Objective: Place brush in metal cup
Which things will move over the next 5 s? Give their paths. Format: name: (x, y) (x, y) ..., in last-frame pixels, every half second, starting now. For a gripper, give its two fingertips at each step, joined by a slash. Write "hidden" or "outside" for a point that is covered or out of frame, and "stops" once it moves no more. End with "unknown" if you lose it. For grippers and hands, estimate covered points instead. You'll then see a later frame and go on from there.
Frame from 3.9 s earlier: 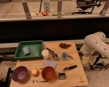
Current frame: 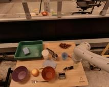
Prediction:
black-handled roller brush: (67, 71) (67, 71) (67, 71) (67, 71) (67, 71) (67, 71) (67, 71) (67, 71) (67, 71) (67, 70) (67, 69)
robot's right gripper: (75, 67)/(71, 56) (74, 67)/(70, 55) (73, 66)/(69, 55) (73, 65)/(69, 54) (73, 65)/(69, 54) (72, 68)/(68, 57) (71, 70)/(66, 59) (69, 71)/(64, 61) (68, 70)/(65, 65) (67, 68)/(67, 67) (67, 66)/(67, 66)

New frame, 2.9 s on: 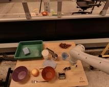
black-handled roller brush: (67, 71) (67, 71) (67, 71) (67, 70) (67, 69) (68, 68) (69, 67) (68, 66) (68, 67) stops
robot's right gripper: (72, 70)/(67, 59) (70, 71)/(64, 61) (68, 71)/(64, 64) (67, 68)/(67, 67) (67, 67)/(67, 66) (68, 65)/(67, 63) (71, 68)/(66, 59) (70, 65)/(66, 58) (70, 63)/(67, 57) (71, 65)/(65, 56) (71, 67)/(65, 57)

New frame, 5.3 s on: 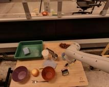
black-handled roller brush: (68, 67) (68, 67) (68, 67) (68, 67) (68, 67) (69, 68) (70, 69) (70, 67) (70, 66) (70, 65) (70, 64)
robot's right gripper: (71, 67)/(64, 56) (71, 68)/(63, 57) (71, 70)/(62, 60) (71, 69)/(63, 61) (71, 68)/(65, 62) (69, 67)/(67, 65) (69, 66)/(68, 65) (69, 64)/(69, 64) (70, 63)/(68, 61) (71, 64)/(66, 60) (70, 62)/(66, 59)

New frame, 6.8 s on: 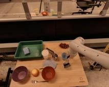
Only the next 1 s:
black-handled roller brush: (70, 59) (70, 59) (68, 58)
robot's right gripper: (70, 57)/(68, 56) (70, 56)/(68, 56) (66, 56)/(66, 55)

